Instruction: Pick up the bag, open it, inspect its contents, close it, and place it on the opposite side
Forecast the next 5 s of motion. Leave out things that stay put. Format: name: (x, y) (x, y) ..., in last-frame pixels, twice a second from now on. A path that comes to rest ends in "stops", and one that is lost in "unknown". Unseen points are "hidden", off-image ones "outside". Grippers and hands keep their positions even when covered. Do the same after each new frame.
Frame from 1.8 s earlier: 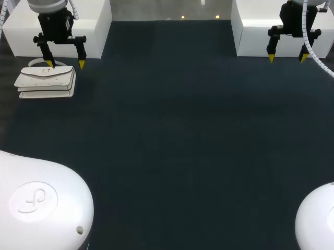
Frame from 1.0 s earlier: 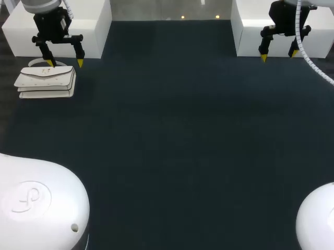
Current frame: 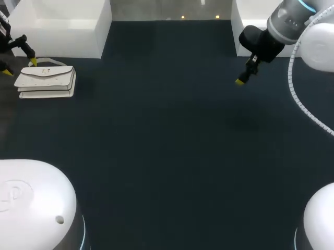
white handbag: (46, 81) (46, 81) (46, 81) (46, 81) (46, 81) (46, 81) (46, 81) (54, 82) (67, 85) (76, 86) (90, 87)
robot's left gripper: (22, 66) (15, 67) (15, 65) (5, 63) (5, 67) (11, 75) (16, 77) (22, 80) (44, 81) (44, 80) (57, 81)
robot's right gripper: (245, 72) (238, 76) (228, 73) (218, 80) (215, 81) stops

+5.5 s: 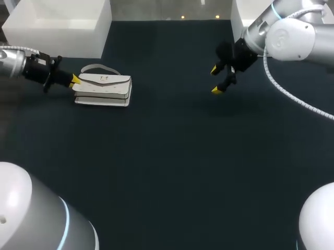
white handbag: (103, 89) (115, 89) (128, 90) (140, 91) (152, 92) (164, 92) (167, 91) stops
robot's left gripper: (76, 83) (94, 88) (103, 88) (114, 88) (131, 89) (139, 88) (144, 86) (142, 84) (131, 80) (108, 66) (103, 59)
robot's right gripper: (215, 81) (215, 81) (215, 81) (215, 80) (215, 80) (215, 80) (215, 80) (215, 80) (215, 76) (204, 72) (196, 76)

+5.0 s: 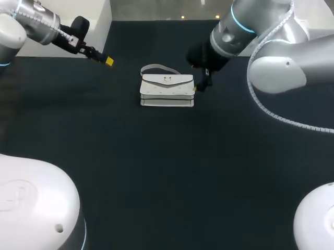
robot's left gripper: (103, 59) (104, 55) (105, 51) (110, 47) (115, 45) (119, 53) (121, 54) (123, 56) (131, 61) (135, 64) (146, 69)
robot's right gripper: (196, 76) (192, 80) (189, 79) (184, 89) (185, 91) (183, 91) (184, 92) (183, 92) (179, 94) stops

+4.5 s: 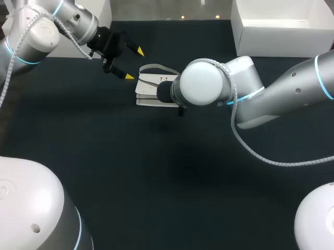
robot's left gripper: (135, 64) (146, 69) (147, 76) (149, 80) (150, 74) (150, 65) (149, 65) (149, 70) (151, 76) (150, 79) (153, 79)

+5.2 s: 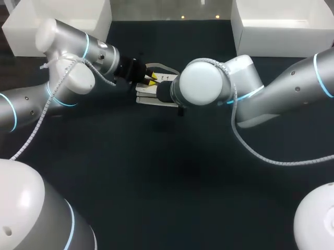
white handbag: (164, 89) (162, 87) (162, 87) (162, 88) (162, 88) (162, 87) (162, 86) (162, 84) (159, 75) (158, 68) (156, 64)
robot's left gripper: (153, 79) (152, 71) (149, 62) (150, 67) (154, 68) (155, 66) (157, 66) (156, 66) (155, 56) (151, 42) (148, 36)
robot's right gripper: (178, 94) (177, 93) (177, 94) (178, 94) (178, 94) (178, 94) (178, 94) (177, 94) (176, 86) (177, 72) (176, 60)

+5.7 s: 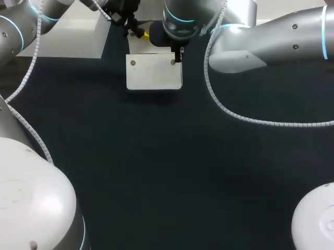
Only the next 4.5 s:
white handbag: (154, 59) (156, 59) (157, 60) (157, 63) (158, 64) stops
robot's left gripper: (147, 34) (149, 32) (149, 35) (147, 38) (148, 39) (148, 41) stops
robot's right gripper: (174, 47) (167, 47) (169, 51) (168, 59) (170, 61) (170, 66) (171, 69) stops

